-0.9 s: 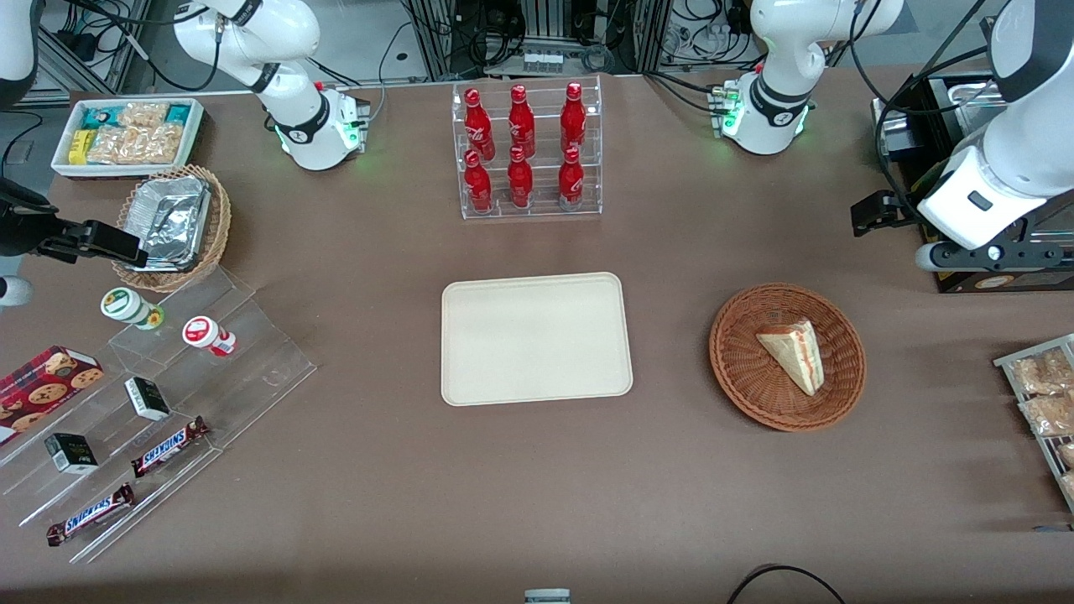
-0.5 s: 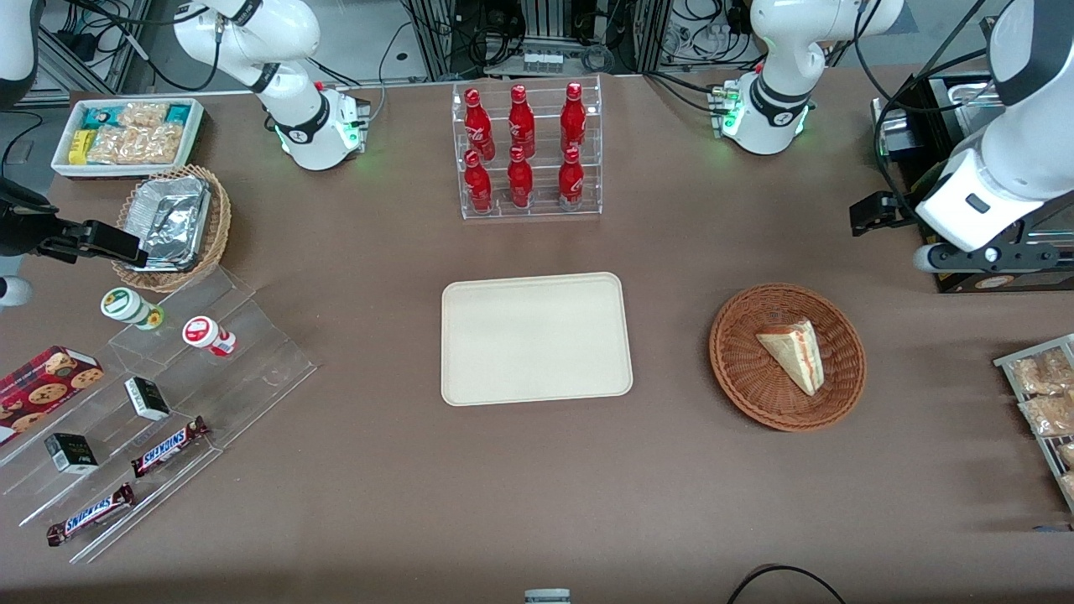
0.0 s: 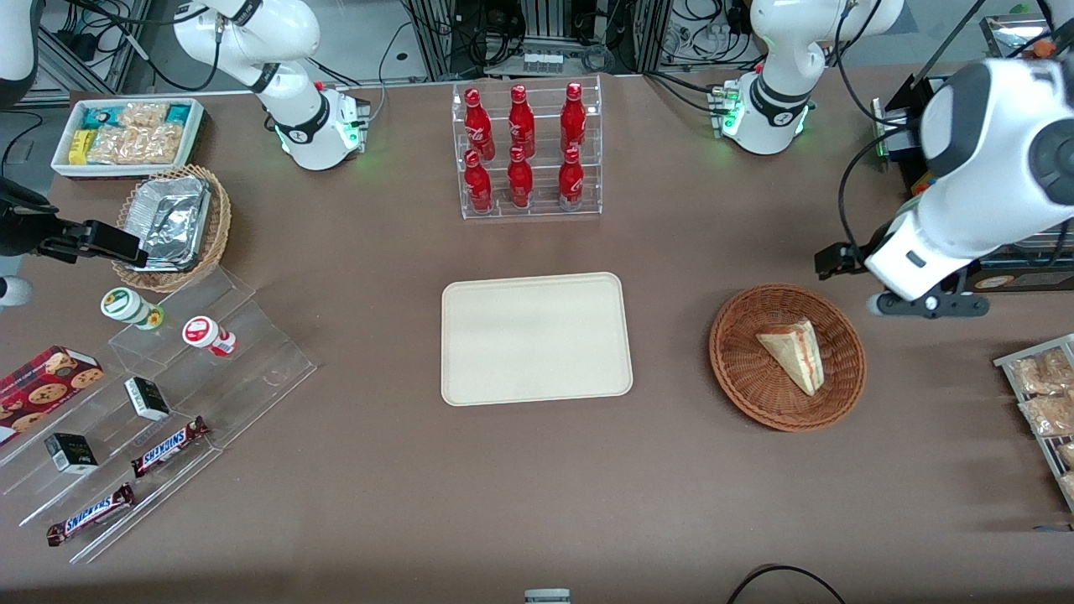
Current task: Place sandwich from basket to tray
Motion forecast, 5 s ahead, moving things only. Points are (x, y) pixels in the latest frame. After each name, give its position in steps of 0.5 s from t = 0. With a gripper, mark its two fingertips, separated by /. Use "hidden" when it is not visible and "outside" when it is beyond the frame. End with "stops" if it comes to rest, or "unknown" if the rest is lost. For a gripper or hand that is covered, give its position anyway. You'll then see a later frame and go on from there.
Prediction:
triangular sandwich: (795, 354) (795, 354) (795, 354) (795, 354) (796, 354) (797, 352) (798, 351) (750, 348) (679, 344) (608, 340) (551, 336)
gripper: (824, 272)/(884, 273) (795, 307)/(847, 308) (786, 326)/(835, 322) (788, 342)/(826, 319) (786, 348)/(820, 321) (777, 355)/(810, 329) (787, 348)/(801, 337) (793, 323)/(800, 319) (696, 317)/(704, 315) (608, 317)/(616, 315) (544, 312)/(552, 311)

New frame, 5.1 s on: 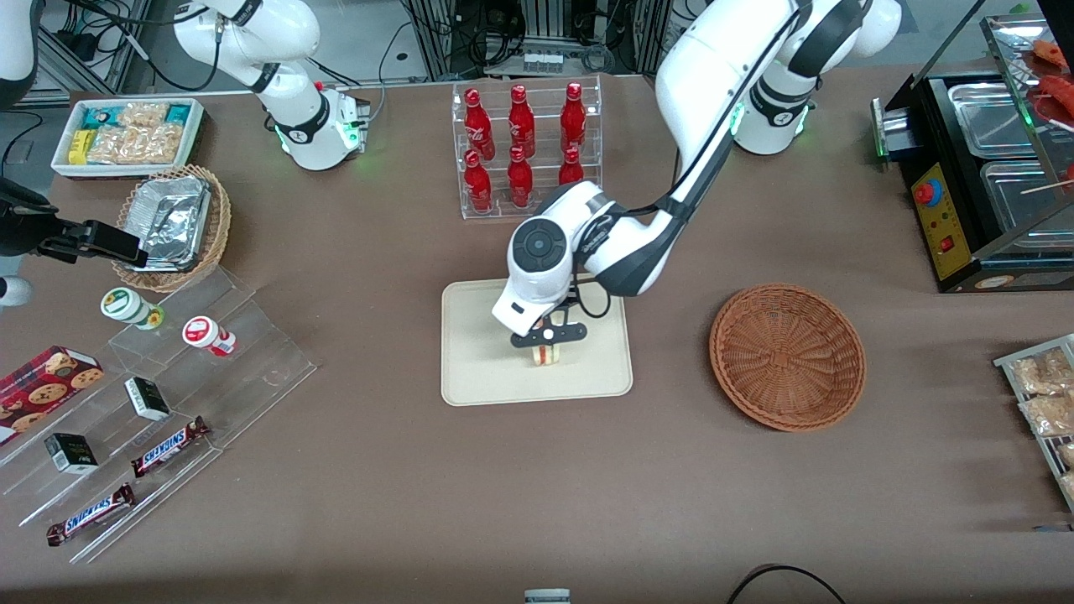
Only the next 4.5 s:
gripper: (539, 313)/(547, 312) (530, 322)/(537, 321) (530, 328)/(539, 326) (513, 329)/(546, 321) (510, 318)/(557, 307) (556, 335)/(606, 325) (659, 351)/(713, 345) (755, 322)/(815, 322) (810, 286)/(873, 289) (845, 231)/(912, 235)

